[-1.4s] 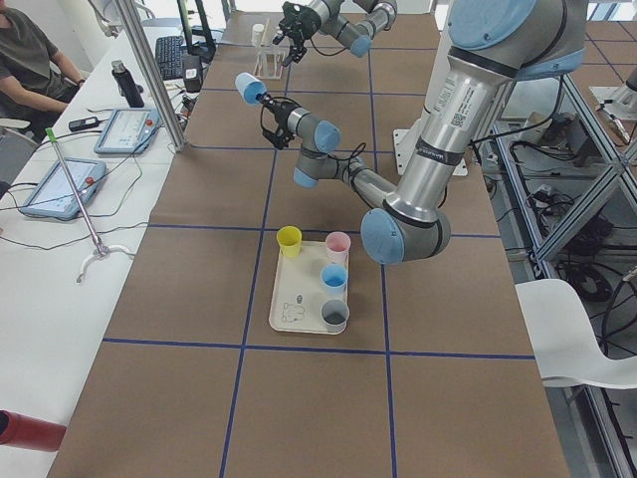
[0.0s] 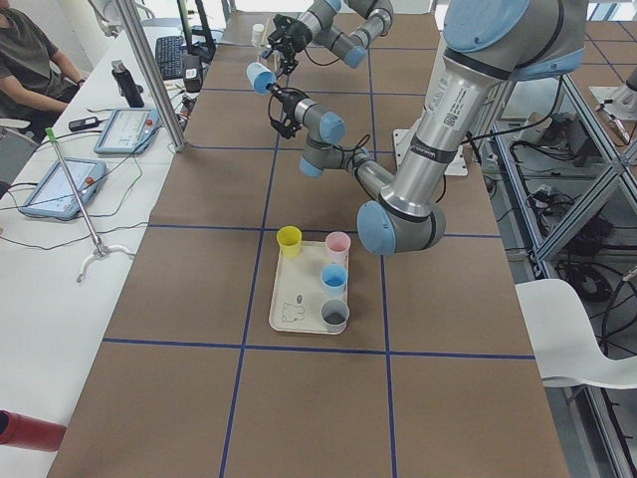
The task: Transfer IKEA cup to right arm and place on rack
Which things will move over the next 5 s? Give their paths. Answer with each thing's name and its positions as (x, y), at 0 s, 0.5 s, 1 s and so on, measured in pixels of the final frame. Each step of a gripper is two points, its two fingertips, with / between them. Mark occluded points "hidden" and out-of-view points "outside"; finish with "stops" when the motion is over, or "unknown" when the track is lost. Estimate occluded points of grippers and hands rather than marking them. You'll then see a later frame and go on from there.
light blue cup: (261, 77) (263, 75) (264, 74) (267, 72) (271, 70) (272, 69) (273, 69) (274, 69) (260, 55) (247, 40) (248, 29)
robot's left gripper: (269, 86)/(268, 86) (269, 85)/(269, 85) (271, 84)/(270, 83) (274, 82)/(274, 82) (279, 79)/(278, 79) (280, 77)/(280, 77) (281, 78)/(280, 78) (285, 83)/(278, 76) (291, 88)/(277, 73) (288, 87)/(277, 68) (279, 93)/(274, 67)
robot's right gripper: (264, 61)/(273, 80) (263, 62)/(273, 81) (262, 62)/(272, 81) (261, 62)/(271, 80) (261, 61)/(271, 80) (261, 61)/(271, 80) (261, 62)/(270, 80) (261, 66)/(268, 79) (250, 52)/(257, 66) (234, 31)/(240, 43) (233, 22)/(239, 28)

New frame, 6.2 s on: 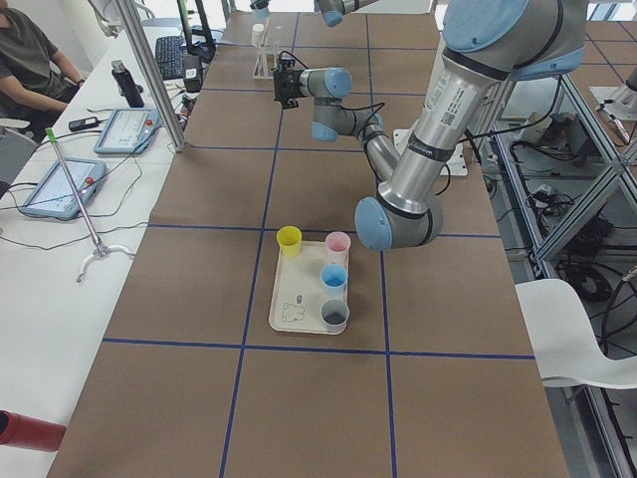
light blue cup: (260, 8) (268, 9) (276, 10) (276, 13) (277, 16) (278, 19) (278, 19) (278, 20) (279, 22) (280, 27) (280, 32)
robot's right gripper: (250, 9)/(254, 2) (264, 7)/outside (267, 12)/(271, 4) (268, 16)/(272, 8) (270, 21)/(273, 13) (271, 24)/(274, 14) (272, 24)/(274, 14) (272, 24)/(274, 14) (272, 24)/(274, 14) (271, 24)/(275, 10) (268, 17)/(271, 4)

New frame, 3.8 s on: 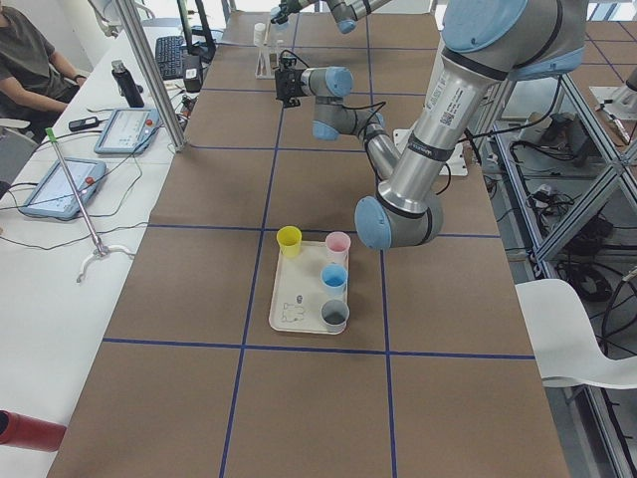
light blue cup: (279, 20) (279, 25) (280, 30) stops
robot's left gripper: (278, 97)/(275, 70) (278, 97)/(275, 70) (278, 96)/(275, 69) (276, 93)/(274, 64) (268, 119)/(269, 91) (271, 165)/(274, 137) (281, 206)/(288, 181) (275, 234)/(285, 211) (264, 257)/(275, 233) stops
robot's right gripper: (272, 24)/(274, 14) (272, 24)/(275, 12) (270, 21)/(273, 8) (263, 10)/(268, 1) (244, 12)/(252, 13) (249, 28)/(257, 33) (260, 44)/(267, 53) (264, 51)/(272, 60) stops

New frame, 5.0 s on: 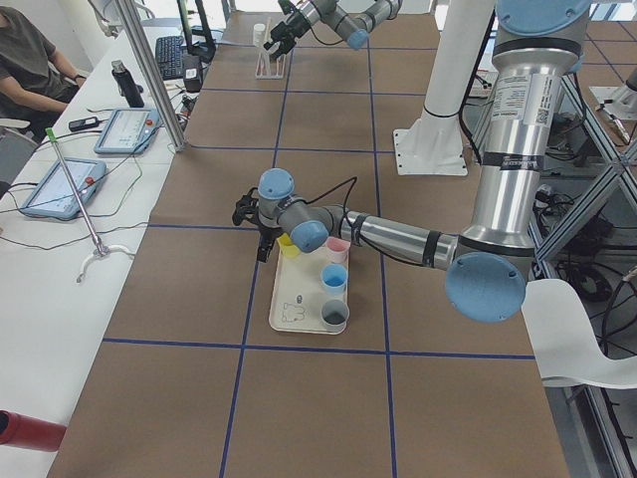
yellow cup: (289, 241) (289, 241) (290, 241) (291, 241) (291, 238) (270, 207) (245, 170) (242, 146) (241, 123) (247, 103) (254, 82)
robot's left gripper: (265, 259)/(276, 235) (273, 257)/(283, 234) (280, 261)/(290, 240) (286, 254)/(291, 243) (289, 243)/(290, 242) (271, 227)/(271, 227) (244, 177)/(244, 177) (239, 145)/(239, 144) (245, 124)/(245, 123) (257, 99)/(257, 98) (265, 78)/(265, 78)
robot's right gripper: (266, 51)/(273, 60) (266, 51)/(273, 60) (266, 51)/(273, 60) (266, 50)/(273, 60) (266, 50)/(273, 59) (266, 50)/(273, 59) (267, 48)/(274, 58) (269, 45)/(275, 56) (271, 41)/(278, 53) (275, 34)/(282, 50) (282, 42)/(289, 60)

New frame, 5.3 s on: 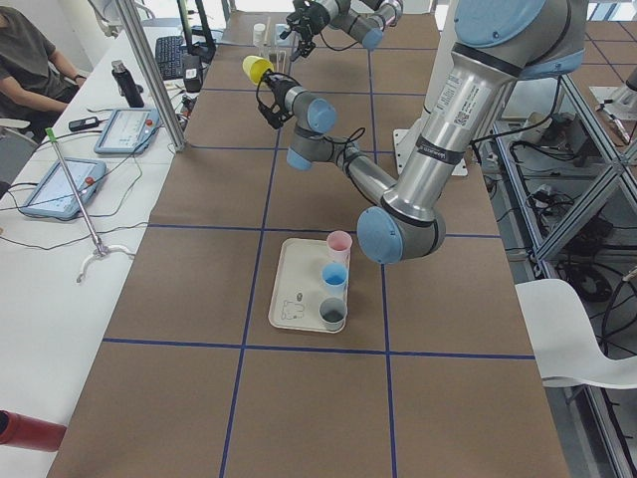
yellow cup: (258, 69) (263, 62) (268, 60) (271, 59) (272, 59) (275, 58) (277, 58) (280, 56) (283, 55) stops
robot's left gripper: (264, 79)/(264, 78) (268, 72)/(268, 71) (275, 67)/(275, 67) (276, 68)/(276, 67) (278, 67)/(277, 67) (281, 67)/(280, 66) (284, 64)/(284, 64) (287, 63)/(287, 63) stops

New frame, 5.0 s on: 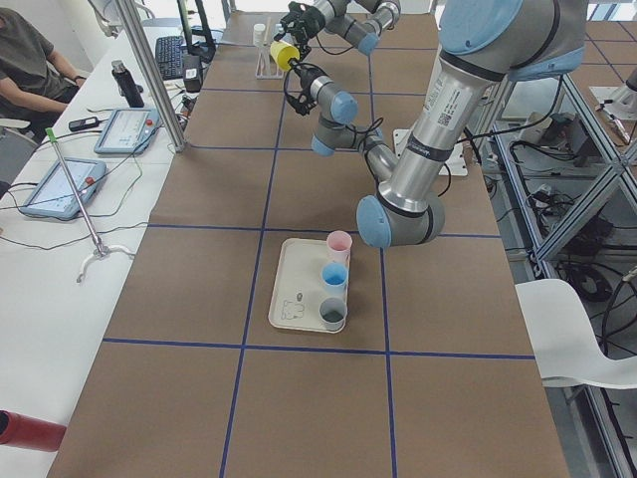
yellow cup: (285, 55) (286, 55) (288, 56) (285, 52) (277, 43) (264, 34) (265, 25) (273, 17) (278, 14) (279, 16) (277, 20)
robot's left gripper: (291, 62)/(291, 61) (294, 61)/(293, 61) (294, 61)/(294, 61) (300, 67)/(290, 56) (303, 72)/(289, 55) (302, 74)/(289, 56) (293, 83)/(287, 57) (283, 89)/(278, 62) stops
robot's right gripper: (276, 44)/(286, 65) (276, 43)/(286, 65) (276, 44)/(285, 65) (275, 47)/(282, 62) (266, 34)/(273, 51) (251, 23)/(258, 37) (253, 21)/(258, 28) (264, 17)/(268, 13) (272, 13)/(276, 6) (271, 19)/(275, 12) (270, 21)/(274, 14)

